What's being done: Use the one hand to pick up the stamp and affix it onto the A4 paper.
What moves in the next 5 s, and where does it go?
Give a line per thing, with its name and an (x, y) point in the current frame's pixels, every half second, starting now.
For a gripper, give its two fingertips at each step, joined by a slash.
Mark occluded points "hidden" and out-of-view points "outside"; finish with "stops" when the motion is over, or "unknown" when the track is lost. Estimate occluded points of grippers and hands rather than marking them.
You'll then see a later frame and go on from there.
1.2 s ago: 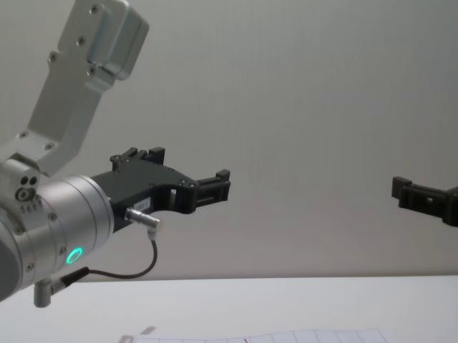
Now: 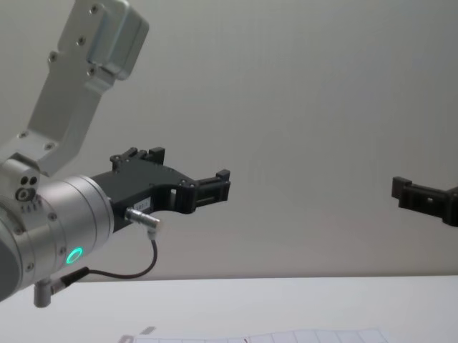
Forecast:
wooden stamp: hidden hidden hidden hidden hidden hidden hidden hidden (431, 320) (366, 285) (360, 314)
right gripper: (396, 187)/(457, 175) outside outside outside outside outside outside outside outside (359, 282)/(375, 274) (354, 312)/(371, 308)

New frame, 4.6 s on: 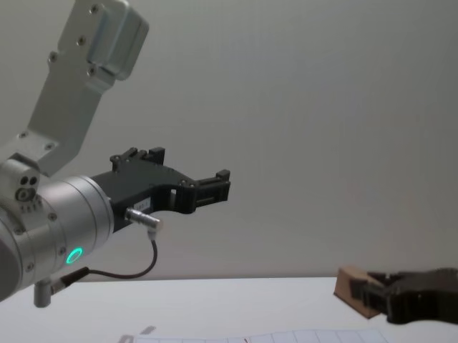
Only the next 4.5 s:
wooden stamp: (361, 292) (360, 320) (359, 340) (358, 330) (364, 274) (404, 216) (445, 255) hidden hidden hidden
right gripper: (353, 288)/(370, 281) (354, 319)/(371, 315) (355, 341)/(371, 340) (353, 331)/(372, 326) (357, 273)/(375, 268) (397, 213)/(414, 210) outside outside outside outside

